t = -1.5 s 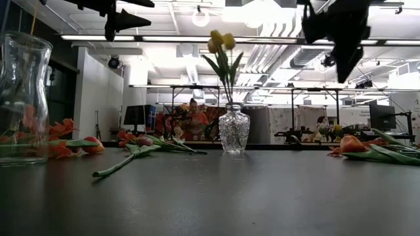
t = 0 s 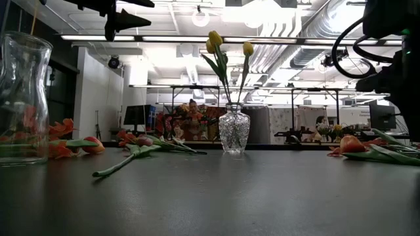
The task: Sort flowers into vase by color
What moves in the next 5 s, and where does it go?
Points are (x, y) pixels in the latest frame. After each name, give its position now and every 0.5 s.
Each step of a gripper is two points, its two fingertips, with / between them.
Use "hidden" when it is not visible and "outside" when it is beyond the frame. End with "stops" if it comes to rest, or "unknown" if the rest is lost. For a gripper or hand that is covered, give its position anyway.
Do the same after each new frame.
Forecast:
purple tulip: (395, 144) (394, 144) (393, 144) (385, 124) (374, 90) hidden hidden hidden hidden hidden hidden
left gripper: (152, 23)/(155, 6) (152, 23)/(155, 6) (152, 23)/(155, 6) (152, 23)/(155, 6) (152, 23)/(155, 6) (152, 23)/(155, 6) (153, 12)/(155, 2) outside outside outside outside
right gripper: (416, 144)/(419, 144) (416, 147)/(419, 147) (416, 150)/(419, 150) (410, 127)/(414, 127) (400, 88)/(405, 87) outside outside outside outside outside outside

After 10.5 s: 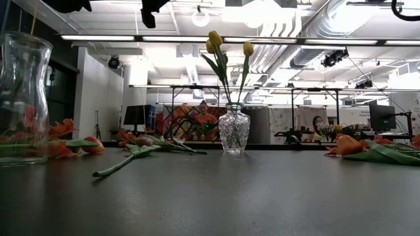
purple tulip: (133, 154) (133, 154) (133, 154) (133, 154) (133, 154) (133, 154) (133, 154) (133, 154) (133, 154) (133, 154) (145, 141)
left gripper: outside outside outside outside outside outside (169, 5)/(172, 0) (158, 44)/(166, 40) (139, 109)/(155, 106) (125, 151)/(145, 150) (138, 144)/(146, 143)

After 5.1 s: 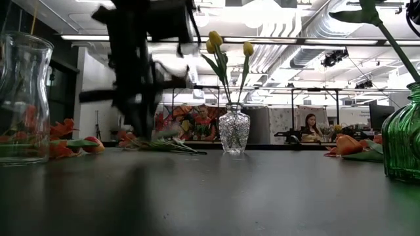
purple tulip: (148, 138) hidden hidden hidden (381, 23) (387, 16) (387, 18) (387, 19) (388, 22) stops
left gripper: (142, 140)/(147, 140) outside outside outside outside outside outside outside (379, 7)/(379, 0) (286, 52)/(299, 31) (200, 56)/(216, 41)

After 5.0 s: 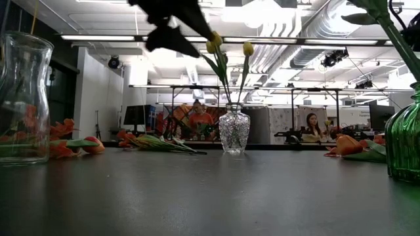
left gripper: (200, 56)/(216, 41) (165, 47)/(178, 26) (165, 50)/(180, 33) (181, 80)/(196, 69) (198, 109)/(211, 104) (184, 124)/(199, 118) (169, 138)/(187, 133) (170, 144)/(183, 140) (172, 149)/(178, 147) (169, 149)/(177, 147) (168, 150)/(178, 148)

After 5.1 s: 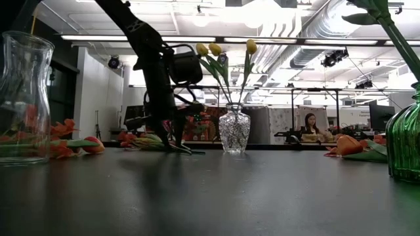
purple tulip: (169, 146) (166, 142) (163, 130) (166, 80) hidden hidden hidden hidden hidden hidden hidden
left gripper: (168, 151)/(178, 149) (169, 146)/(173, 145) (160, 125)/(164, 124) (159, 81)/(163, 80) outside outside outside outside outside outside outside

